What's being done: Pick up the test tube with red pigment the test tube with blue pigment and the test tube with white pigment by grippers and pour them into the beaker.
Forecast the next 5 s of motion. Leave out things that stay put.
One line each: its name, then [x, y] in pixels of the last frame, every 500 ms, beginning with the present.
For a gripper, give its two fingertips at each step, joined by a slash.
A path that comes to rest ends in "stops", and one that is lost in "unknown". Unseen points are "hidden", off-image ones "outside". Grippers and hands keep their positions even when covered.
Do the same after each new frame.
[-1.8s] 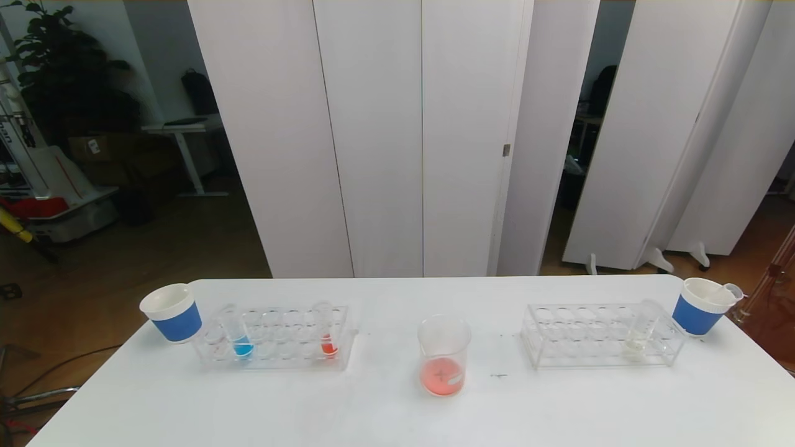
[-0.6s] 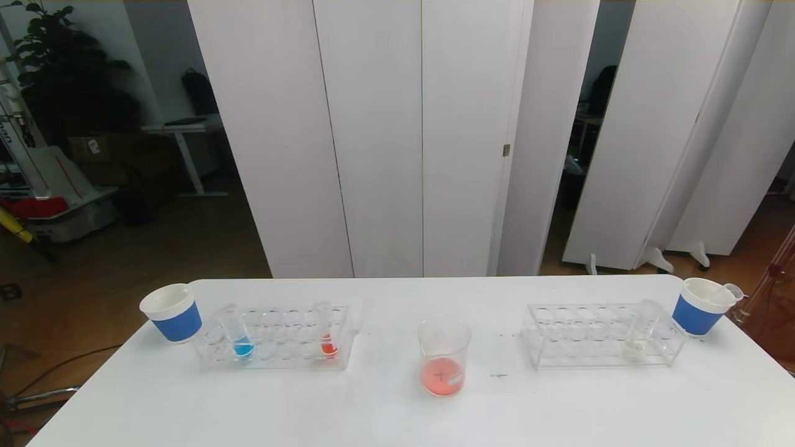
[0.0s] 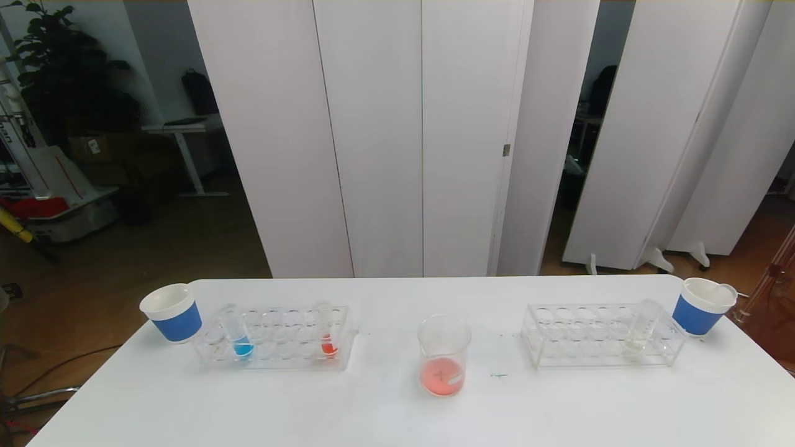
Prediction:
left gripper: outside [63, 309]/[155, 308] [118, 315]/[201, 314] [156, 324]/[233, 322] [182, 328]/[255, 326] [194, 327]/[264, 324] [200, 323]/[268, 319] [199, 318]/[266, 313] [200, 319]/[264, 312] [202, 318]/[260, 310] [208, 318]/[255, 310]

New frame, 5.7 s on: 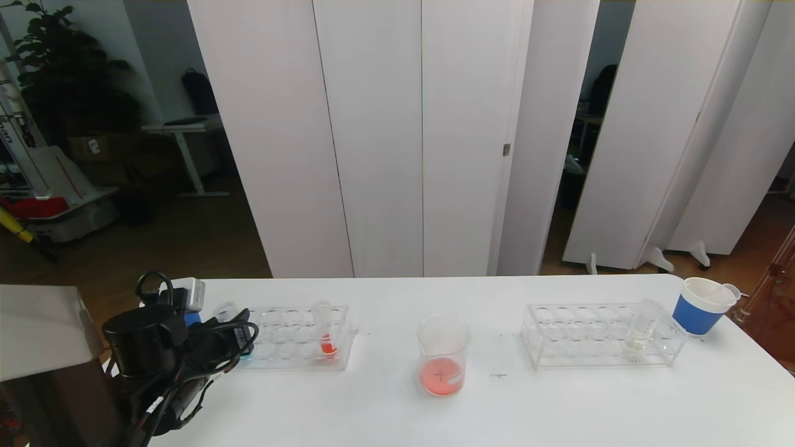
test tube with blue pigment: [235, 332] [229, 317] [214, 294] [202, 269] [214, 224] [248, 199] [302, 202] [336, 216] [360, 238] [380, 259] [396, 272]
left gripper: [216, 318]/[248, 310] [208, 303]/[243, 297] [191, 281]/[230, 275] [178, 255]/[221, 248] [190, 204]/[236, 201] [225, 177]/[272, 176] [282, 178]/[326, 180] [323, 192]/[360, 199] [352, 215]/[384, 229] [383, 239]/[405, 261] [411, 255]/[422, 281]

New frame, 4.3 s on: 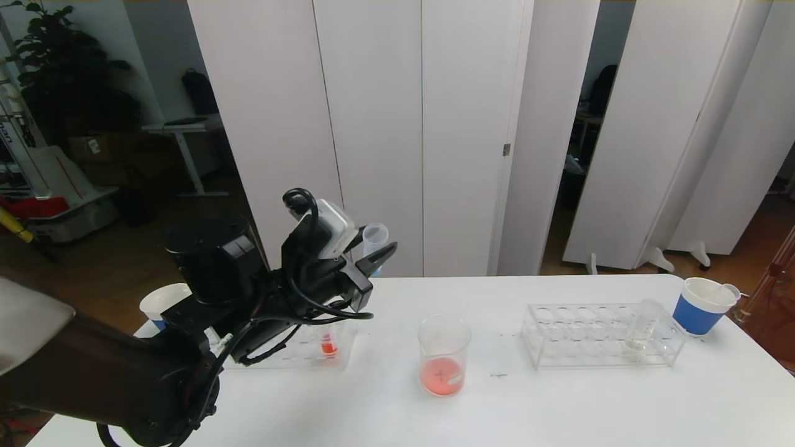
test tube with blue pigment: [373, 250] [389, 269] [404, 273] [420, 281] [426, 285] [432, 287] [438, 288] [436, 284] [433, 279] stops
left gripper: [368, 227]/[396, 246] [401, 253]/[415, 277] [421, 257]/[430, 283] [438, 264]/[444, 291] [443, 272]/[445, 297] [449, 275]/[447, 301] [455, 278]/[451, 304] [453, 275]/[448, 301] [449, 271]/[444, 296] stops

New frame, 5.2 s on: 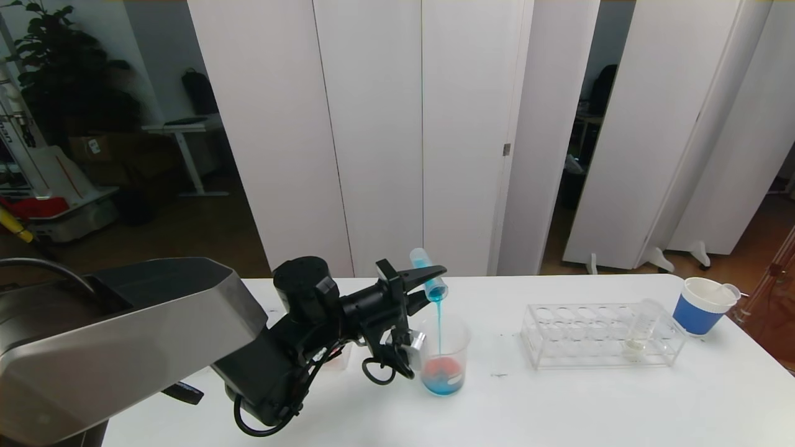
test tube with blue pigment: [430, 276] [429, 269] [429, 268] [424, 260] [420, 252] [390, 235] hidden hidden hidden [142, 201] [102, 202]
left gripper: [446, 268]/[441, 293] [446, 263]/[440, 288] [446, 262]/[440, 287] [442, 253]/[437, 278] [438, 243]/[434, 268] [397, 218]/[402, 245] [345, 195]/[365, 217] [272, 187]/[301, 203] [196, 181]/[232, 191] [119, 175]/[164, 178] [75, 176]/[121, 174]

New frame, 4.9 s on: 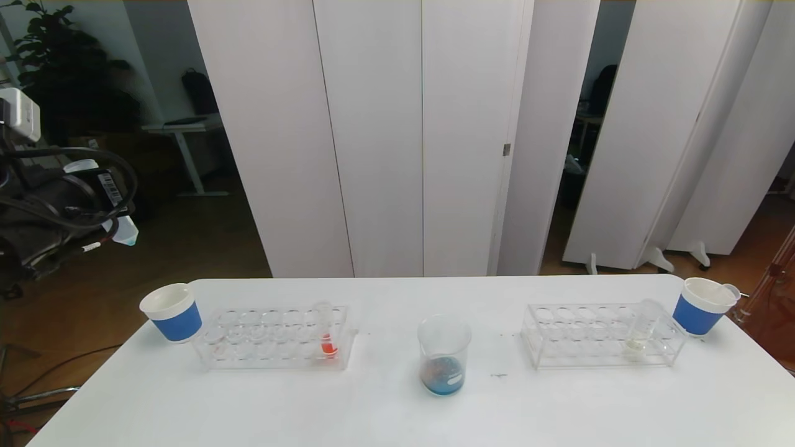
test tube with blue pigment: [101, 201] [114, 207] [140, 243] [151, 265] [162, 287] [169, 298] [167, 301] [163, 307] [161, 308] [168, 305] [159, 310]
left gripper: [73, 175]/[119, 174] [89, 184]/[133, 180] [122, 228]/[160, 223] [135, 252]/[171, 247] [148, 275]/[182, 270] [155, 287]/[189, 282] [142, 282]/[195, 274] [115, 264]/[180, 254] [81, 250]/[158, 242] [33, 277]/[116, 266] [0, 348]/[29, 337]

